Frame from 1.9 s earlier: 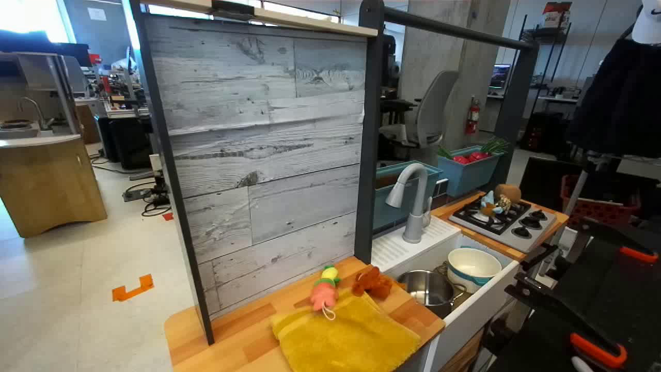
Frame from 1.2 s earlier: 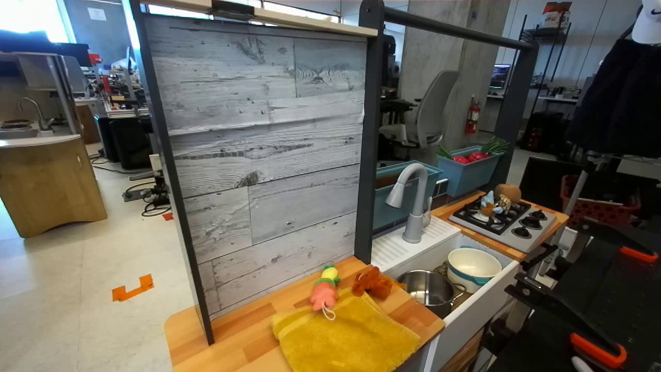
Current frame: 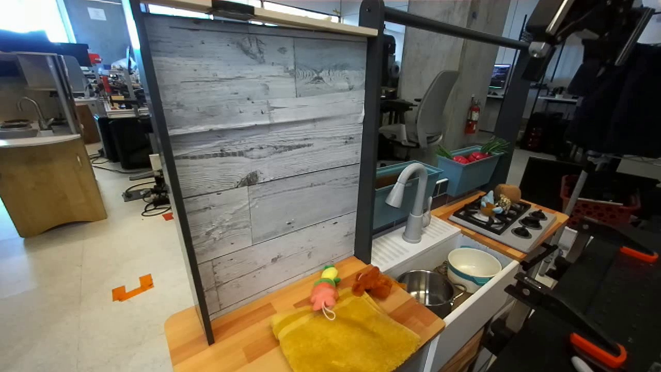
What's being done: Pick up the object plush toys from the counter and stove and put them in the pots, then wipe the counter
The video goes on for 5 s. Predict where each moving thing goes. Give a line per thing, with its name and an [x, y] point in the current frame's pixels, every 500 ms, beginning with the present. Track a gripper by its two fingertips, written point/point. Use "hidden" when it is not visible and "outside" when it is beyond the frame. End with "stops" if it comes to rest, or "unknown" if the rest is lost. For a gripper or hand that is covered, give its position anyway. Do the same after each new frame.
gripper: [574, 94]/[531, 81] [535, 102]/[496, 91] [443, 134]/[395, 113] [449, 197]/[405, 189] [452, 218]/[405, 213] [456, 230]/[411, 242] [443, 237]/[400, 252] [377, 226]/[331, 237] [332, 251]/[284, 264] [343, 280]/[294, 291] [354, 293]/[320, 300]

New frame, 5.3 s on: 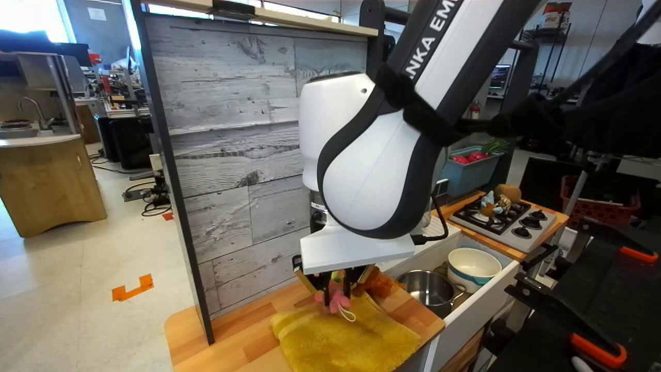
pink bunny plush: [333, 298] [338, 294] [359, 291] [387, 289] [414, 287] stops
gripper: [346, 295]/[327, 298] [339, 297]/[335, 298] [387, 246]/[383, 247] [440, 212]/[435, 212] [449, 211]/[421, 210] [433, 205]/[388, 204] [408, 248]/[366, 253] [412, 258]/[370, 270] [416, 251]/[374, 263] [395, 254]/[357, 270] [377, 276]/[353, 290]

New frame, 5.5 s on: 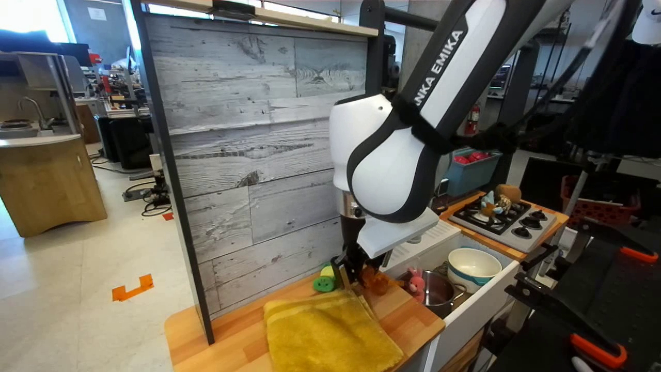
reddish-brown plush: [372, 279] [401, 239] [441, 229] [444, 245] [431, 277] [424, 295] stops
green and yellow plush: [325, 279] [325, 279] [325, 279] [325, 279] [325, 279] [325, 279] [322, 281] [319, 283] [336, 273] [414, 235] [480, 227]
gripper: [369, 283]/[363, 287] [387, 247]/[387, 247] [439, 237]/[436, 238] [447, 240]/[425, 248] [438, 231]/[401, 243] [367, 241]/[324, 248] [344, 264]/[304, 273] [324, 283]/[301, 290] [330, 278]/[328, 279] [416, 236]/[414, 237] [490, 216]/[488, 217]

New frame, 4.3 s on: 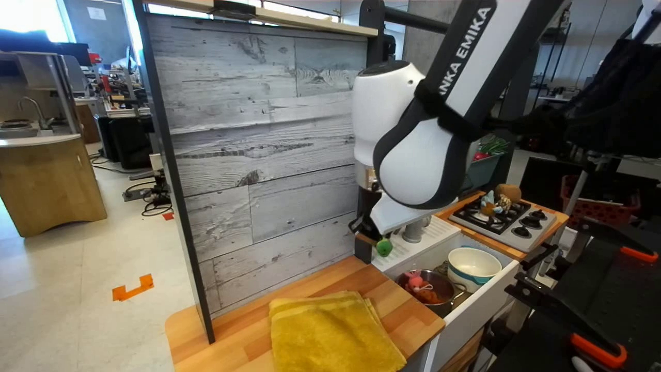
green and yellow plush: [383, 244] [474, 218] [480, 256] [479, 273] stops
light blue and brown plush: [487, 204] [487, 204] [487, 204] [487, 204] [487, 204] [487, 204] [487, 204] [487, 204] [488, 204] [486, 203] [473, 201]
gripper: [381, 246]/[380, 247] [476, 222]/[474, 222] [497, 211]/[481, 214] [508, 213]/[480, 223] [510, 180]/[485, 196] [504, 184]/[478, 199] [509, 172]/[482, 184] [503, 186]/[484, 191] [491, 196]/[483, 198] [487, 198]/[485, 198] [472, 189]/[470, 190]

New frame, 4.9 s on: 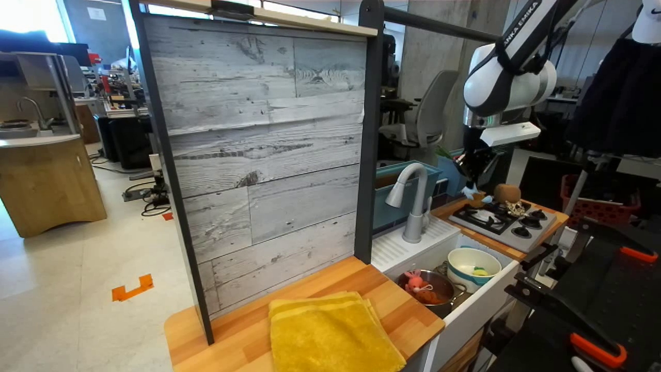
light blue and brown plush: [474, 195] [469, 237] [465, 257] [464, 262] stops
grey toy stovetop: [503, 221] [503, 221] [503, 221] [503, 221] [503, 221] [503, 221] [502, 221] [502, 221] [507, 220] [513, 219] [518, 218]
gripper: [474, 187]/[472, 187] [474, 216]/[469, 217] [490, 209]/[473, 212] [498, 197]/[475, 202] [509, 178]/[483, 179] [515, 196]/[486, 195] [508, 212]/[482, 211] [494, 210]/[480, 210] [497, 207]/[484, 206] [531, 190]/[505, 190] [519, 205]/[492, 204]

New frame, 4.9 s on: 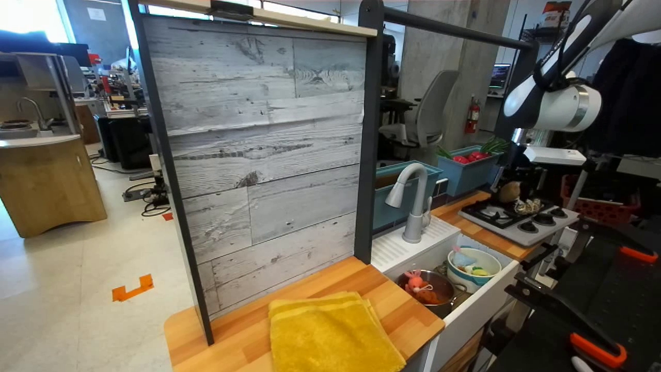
spotted leopard plush: [527, 207] [527, 207] [527, 207] [527, 207] [529, 206] [528, 206] [506, 214] [483, 223] [465, 236] [462, 259] [460, 273]
round brown plush: [509, 192] [493, 191] [483, 190] [483, 190] [484, 190] [484, 190] [485, 190] [486, 191] [486, 191] hidden hidden
gripper: [523, 201]/[495, 200] [510, 215]/[481, 215] [532, 199]/[501, 198] [532, 200]/[505, 200] [538, 208]/[518, 209] [531, 208]/[520, 208] [510, 200]/[507, 200] [484, 206]/[481, 206] [462, 235]/[455, 236] [473, 227]/[455, 230] [492, 214]/[477, 222]

